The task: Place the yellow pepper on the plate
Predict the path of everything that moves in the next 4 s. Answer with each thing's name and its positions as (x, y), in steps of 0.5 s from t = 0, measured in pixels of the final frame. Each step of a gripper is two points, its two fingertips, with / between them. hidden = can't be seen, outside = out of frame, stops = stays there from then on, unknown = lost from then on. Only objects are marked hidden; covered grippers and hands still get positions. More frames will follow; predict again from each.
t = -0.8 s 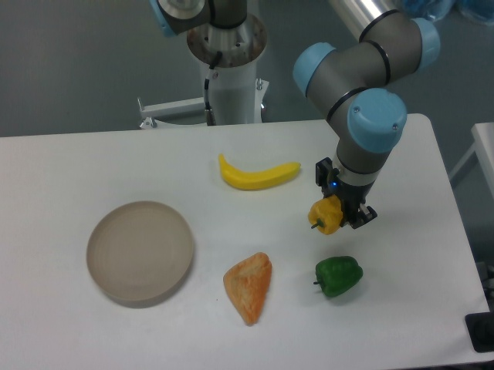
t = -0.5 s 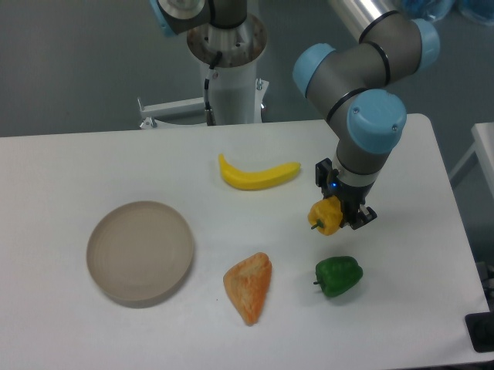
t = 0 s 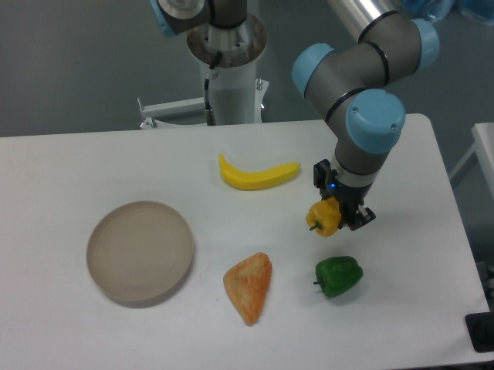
yellow pepper: (326, 216) (246, 225) (174, 237) (140, 246) (135, 249) stops
gripper: (334, 215)/(334, 215) (274, 223)/(274, 223) (175, 230)/(175, 230) (140, 247)/(140, 247) (150, 260)/(124, 232) (236, 233)/(204, 204) (338, 211)/(311, 177) (358, 222)/(335, 186) (358, 226)/(334, 190)

